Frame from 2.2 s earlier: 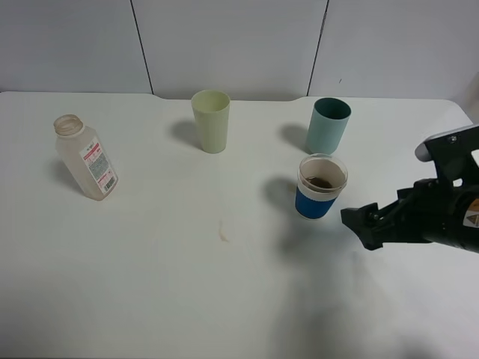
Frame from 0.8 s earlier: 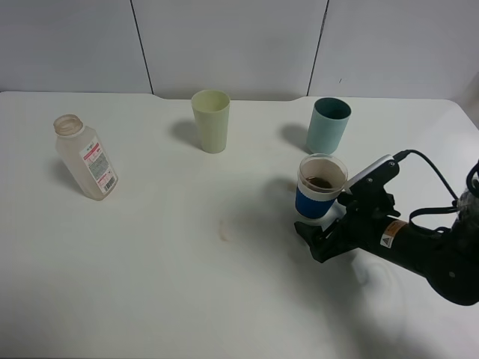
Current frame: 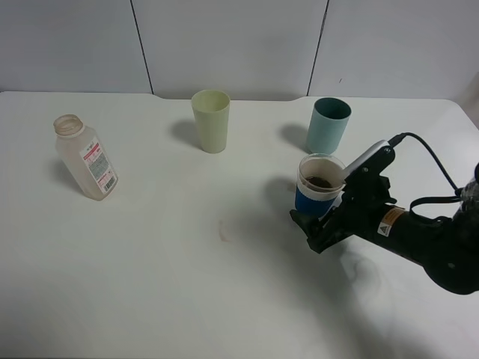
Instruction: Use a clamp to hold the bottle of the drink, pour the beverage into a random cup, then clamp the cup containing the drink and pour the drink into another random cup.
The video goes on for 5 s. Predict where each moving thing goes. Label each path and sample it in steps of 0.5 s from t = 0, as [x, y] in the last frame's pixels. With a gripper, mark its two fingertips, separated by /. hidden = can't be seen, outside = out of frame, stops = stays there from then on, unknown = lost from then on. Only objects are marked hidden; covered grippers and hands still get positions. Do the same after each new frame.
clear cup with blue and white sleeve: [320, 186] [319, 185] [319, 180] [319, 175] [328, 150] [345, 114] [341, 75] [369, 52] [388, 51] [392, 66] [391, 72]
black robot gripper: [291, 212]/[338, 188] [284, 199]/[332, 176] [287, 192]/[332, 172] [290, 185]/[333, 167] [298, 158]/[342, 143] [313, 121]/[360, 110] [313, 81]/[357, 76] [339, 64]/[381, 58] [351, 64]/[396, 58] [352, 79]/[397, 72] [350, 85]/[395, 78]

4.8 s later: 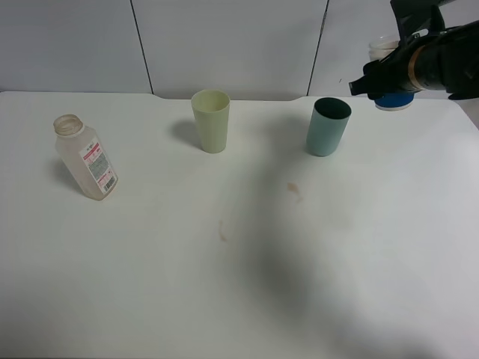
clear cup with blue and white sleeve: [392, 73] [389, 70] [386, 66] [376, 66] [369, 63] [369, 61] [370, 59] [372, 57] [375, 55] stops
black robot gripper: [351, 86]/[397, 79] [347, 85]/[393, 77] [344, 83]/[389, 75] [333, 86]/[379, 76] [328, 88]/[372, 75] [336, 95]/[373, 77] [346, 103]/[376, 79] [353, 105]/[380, 79] [357, 105]/[383, 78] [361, 107]/[385, 78] [364, 108]/[387, 79]

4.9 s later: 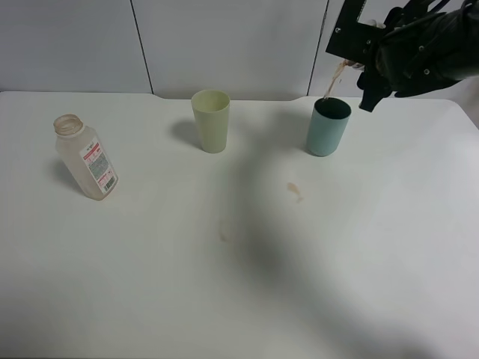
clear cup with blue and white sleeve: [378, 54] [379, 53] [381, 52] [382, 52] [384, 52] [385, 52] [387, 52] [389, 52] [387, 53] [368, 60] [341, 69]
black robot gripper: [364, 108]/[387, 79] [366, 108]/[388, 79] [368, 107]/[390, 77] [373, 108]/[392, 78] [376, 109]/[394, 79] [381, 109]/[397, 79] [389, 109]/[401, 78] [395, 108]/[404, 78] [394, 108]/[403, 78] [353, 95]/[380, 76] [302, 82]/[349, 75]

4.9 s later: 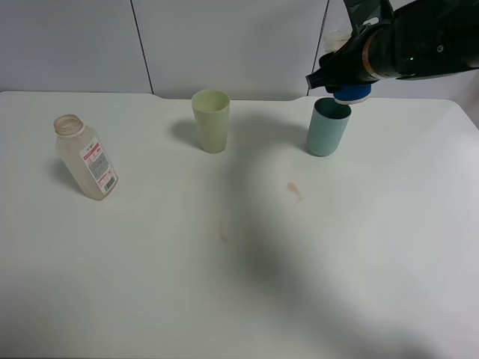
clear cup with blue and white sleeve: [347, 67] [309, 78] [272, 88] [257, 123] [257, 157] [258, 171] [257, 176] stops
black robot gripper: [308, 80]/[355, 73] [274, 92]/[320, 83] [240, 103]/[286, 92] [230, 136]/[272, 122] [232, 166]/[272, 151] [233, 179]/[273, 164] [233, 184]/[272, 168] [233, 184]/[271, 168] [230, 187]/[274, 167] [226, 191]/[277, 166] [243, 167]/[298, 140]

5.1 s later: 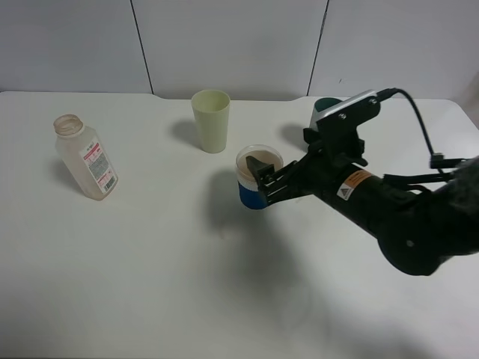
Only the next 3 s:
black robot gripper: [249, 159]/[305, 132] [314, 118]/[379, 89] [393, 75]/[434, 59] outside outside outside outside

